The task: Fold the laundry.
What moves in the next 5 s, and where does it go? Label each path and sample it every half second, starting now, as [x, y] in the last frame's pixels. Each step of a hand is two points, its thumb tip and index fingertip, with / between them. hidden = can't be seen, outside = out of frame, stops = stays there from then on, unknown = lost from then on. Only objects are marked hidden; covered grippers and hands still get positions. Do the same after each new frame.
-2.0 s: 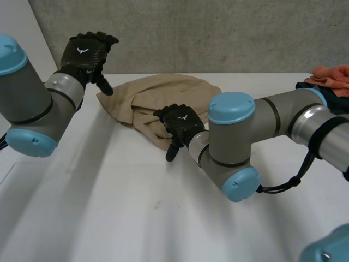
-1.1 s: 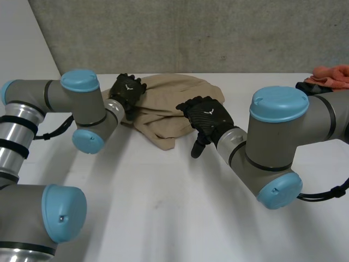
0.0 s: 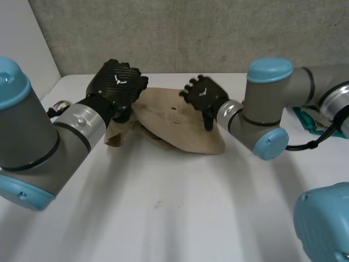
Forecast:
khaki shorts: [166, 120] [168, 121] [176, 88] [181, 72] [175, 124] [171, 155] [170, 155] [168, 155] [164, 151] [161, 147] [161, 143]
left black robot hand: [126, 117]/[141, 102] [124, 133]/[140, 112] outside outside outside [123, 117]/[138, 68] [150, 183]/[170, 135] [121, 182]/[135, 140] [110, 206]/[131, 158] [99, 229]/[127, 176] [111, 209]/[129, 173]
right black robot hand: [209, 129]/[181, 94] [202, 149]/[185, 109] outside outside outside [236, 112]/[222, 60] [240, 176]/[217, 128] [237, 174]/[214, 130] [232, 159]/[213, 127] [228, 144]/[213, 123] [235, 130]/[227, 113]

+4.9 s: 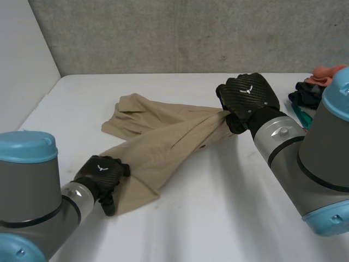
khaki shorts: [161, 144] [161, 142] [168, 145] [171, 145] [171, 142] [169, 130] [174, 119] [179, 130] [181, 177] [182, 165] [180, 162]
left black robot hand: [110, 213]/[129, 173] [117, 193]/[130, 172] [104, 203]/[123, 160] [126, 196]/[135, 163] [97, 138]/[104, 124] [102, 104]/[112, 94] [103, 123]/[113, 111] [98, 166]/[114, 150] [104, 220]/[134, 196] [128, 160]/[145, 139] [120, 143]/[132, 125]
right black robot hand: [234, 129]/[226, 112] [238, 133]/[230, 116] [231, 113]/[224, 97] [220, 121]/[213, 104] [243, 129]/[233, 113] [229, 117]/[219, 103] [227, 127]/[218, 113] [238, 160]/[226, 146] [261, 208]/[241, 194] [255, 183]/[240, 169] [245, 184]/[231, 169]

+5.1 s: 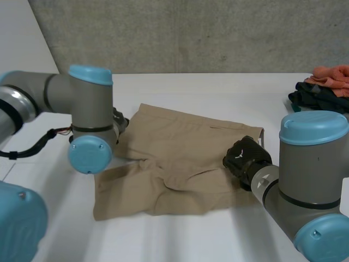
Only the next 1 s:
left black robot hand: [117, 142]/[128, 124] [124, 195]/[145, 160] [109, 216]/[137, 190]
right black robot hand: [243, 186]/[229, 170] [256, 156]/[240, 136] [267, 195]/[246, 180]

